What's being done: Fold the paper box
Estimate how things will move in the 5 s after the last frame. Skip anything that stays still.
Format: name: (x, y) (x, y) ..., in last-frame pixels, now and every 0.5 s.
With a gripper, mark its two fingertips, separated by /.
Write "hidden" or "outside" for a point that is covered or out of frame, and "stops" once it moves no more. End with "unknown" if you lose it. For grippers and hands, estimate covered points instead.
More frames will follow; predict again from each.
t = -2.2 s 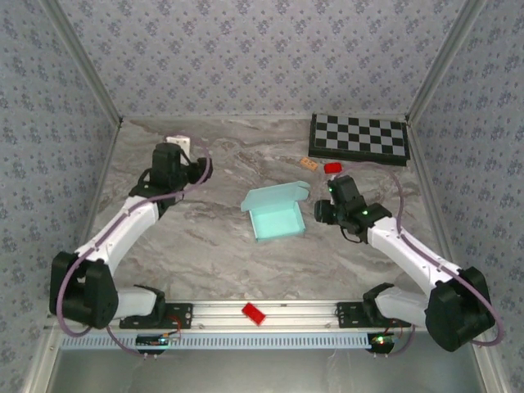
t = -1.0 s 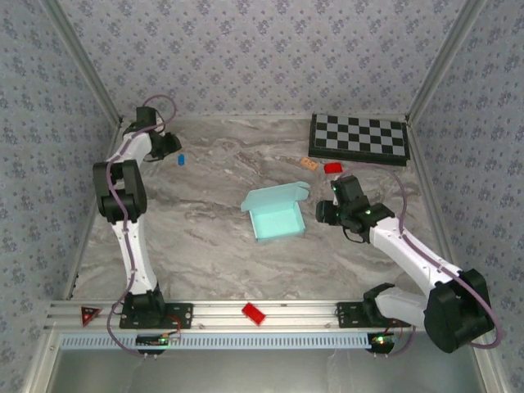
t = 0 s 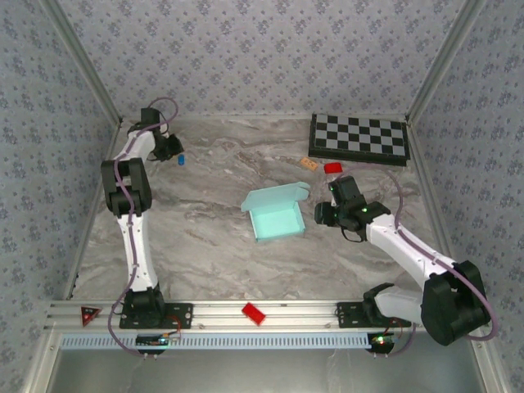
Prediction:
key with blue tag: (181, 158) (180, 162) (176, 166) (198, 183) (206, 202) (229, 216) (250, 222) (262, 221) hidden (258, 219) (258, 219)
robot's left gripper: (177, 154)/(180, 152) (178, 154)/(178, 154) (173, 155)/(173, 155) (193, 173)/(193, 173) (206, 193)/(206, 193) (225, 208)/(225, 208) (253, 209)/(253, 209) (266, 212)/(266, 212) (265, 213)/(269, 214) (252, 198)/(264, 201) (212, 194)/(232, 198)
robot's right gripper: (320, 213)/(334, 214) (320, 214)/(334, 215) (321, 220)/(332, 221) (313, 225)/(323, 226) (301, 226)/(310, 227) (302, 222)/(312, 222) (318, 221)/(328, 222) (322, 221)/(332, 223) (323, 221)/(334, 223) (320, 219)/(331, 220) (312, 215)/(325, 212)

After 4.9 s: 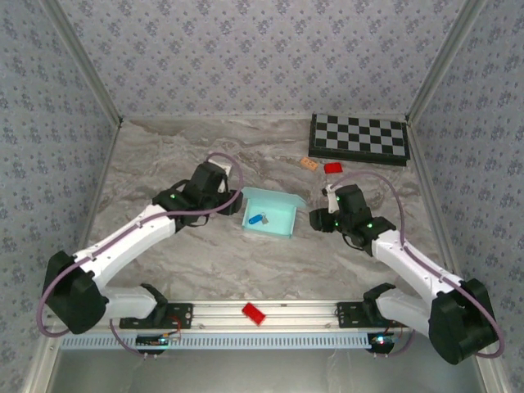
mint paper box: (271, 212) (271, 212) (272, 211) (273, 208) (274, 206) (274, 206) (274, 206) (274, 206) (275, 204) stops
robot's left gripper: (218, 193)/(237, 197) (221, 195)/(238, 203) (232, 193)/(245, 200) (239, 190)/(246, 194) (238, 195)/(246, 198) (239, 194)/(247, 198) (237, 192)/(248, 197) (240, 186)/(250, 191) (243, 189)/(249, 191) stops
robot's right gripper: (313, 216)/(325, 213) (306, 211)/(319, 204) (302, 208)/(312, 201) (303, 199)/(310, 195) (303, 195)/(309, 191) (301, 194)/(308, 189) (300, 196)/(308, 191) (300, 196)/(309, 191) (302, 195)/(308, 192) (304, 193)/(308, 191) (305, 192)/(309, 191)

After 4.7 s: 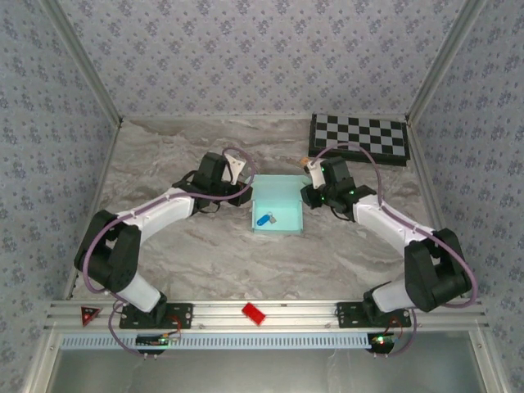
mint paper box: (278, 203) (279, 201) (280, 200) (278, 199) (277, 197) (274, 196) (272, 193) (271, 192) (271, 195) stops
key with blue tag: (266, 219) (267, 218) (268, 216) (265, 213) (263, 212) (262, 210) (261, 206) stops
robot's right gripper: (305, 192)/(309, 191) (305, 192)/(309, 191) (305, 191)/(308, 190) (304, 191)/(306, 191) (302, 190)/(304, 190) (297, 187)/(299, 187) (295, 183)/(296, 183) (292, 181)/(294, 181) (294, 184)/(295, 184) (294, 187)/(296, 187) (294, 189)/(295, 189)

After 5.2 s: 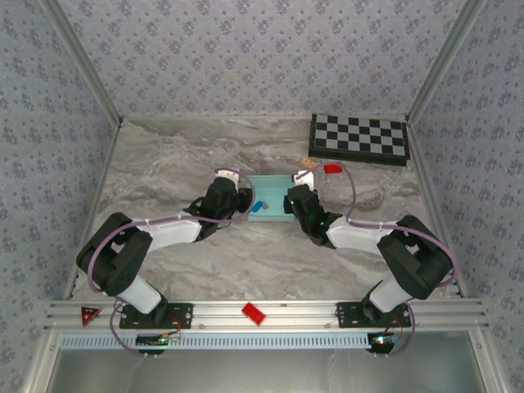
robot's left gripper: (248, 191)/(250, 191) (247, 194)/(250, 194) (247, 202)/(249, 202) (243, 208)/(247, 208) (236, 209)/(246, 209) (212, 212)/(226, 210) (193, 194)/(210, 188) (217, 177)/(233, 173) (232, 185)/(245, 182) (235, 190)/(247, 187) (236, 199)/(248, 197)
robot's right gripper: (294, 189)/(295, 189) (292, 192)/(294, 192) (292, 200)/(294, 200) (289, 206)/(294, 205) (293, 211)/(304, 210) (315, 212)/(328, 212) (326, 197)/(339, 199) (306, 183)/(319, 183) (293, 189)/(305, 189) (289, 194)/(300, 193) (288, 201)/(299, 200)

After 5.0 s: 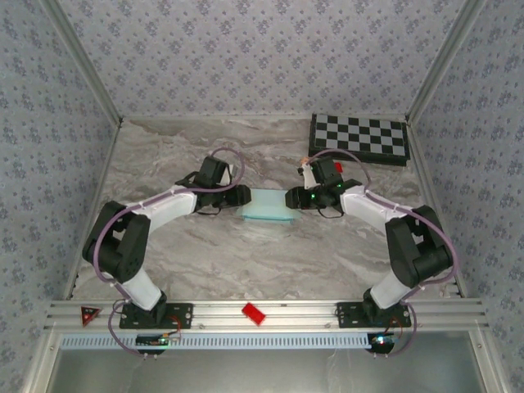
mint paper box: (269, 205) (269, 208) (268, 209) (265, 210) (265, 210) (265, 210) (269, 212) (273, 214) stops
robot's left gripper: (236, 199)/(248, 197) (241, 208)/(250, 206) (240, 212)/(248, 210) (241, 221)/(251, 218) (225, 206)/(244, 204) (229, 193)/(248, 196) (240, 197)/(255, 199) (249, 212)/(261, 213) (248, 211)/(262, 211) (253, 205)/(264, 205) (254, 208)/(262, 207)
robot's right gripper: (288, 201)/(299, 201) (289, 206)/(297, 206) (283, 201)/(290, 200) (277, 194)/(287, 191) (288, 182)/(300, 179) (310, 216)/(323, 216) (309, 222)/(322, 223) (306, 222)/(318, 223) (297, 215)/(310, 217) (291, 212)/(304, 219) (286, 214)/(295, 219)

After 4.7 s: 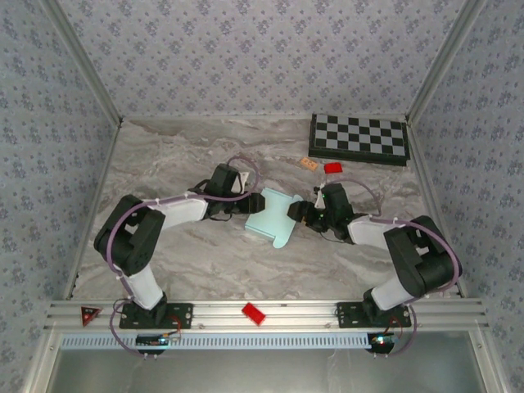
mint paper box: (274, 217) (274, 216) (273, 215) (272, 212) (271, 209) (270, 207) stops
robot's left gripper: (253, 205)/(264, 205) (254, 208)/(262, 207) (253, 208)/(262, 206) (254, 206)/(264, 203) (251, 209)/(262, 206) (242, 206)/(254, 202) (246, 202)/(257, 199) (251, 195)/(262, 191) (252, 193)/(263, 190) (248, 190)/(259, 187) (246, 182)/(269, 182)
robot's right gripper: (289, 212)/(301, 218) (284, 214)/(292, 219) (278, 211)/(286, 215) (277, 204)/(286, 207) (268, 194)/(278, 195) (266, 190)/(277, 191) (276, 195)/(288, 197) (271, 196)/(281, 199) (273, 195)/(281, 199) (276, 195)/(287, 199) (298, 191)/(312, 195)

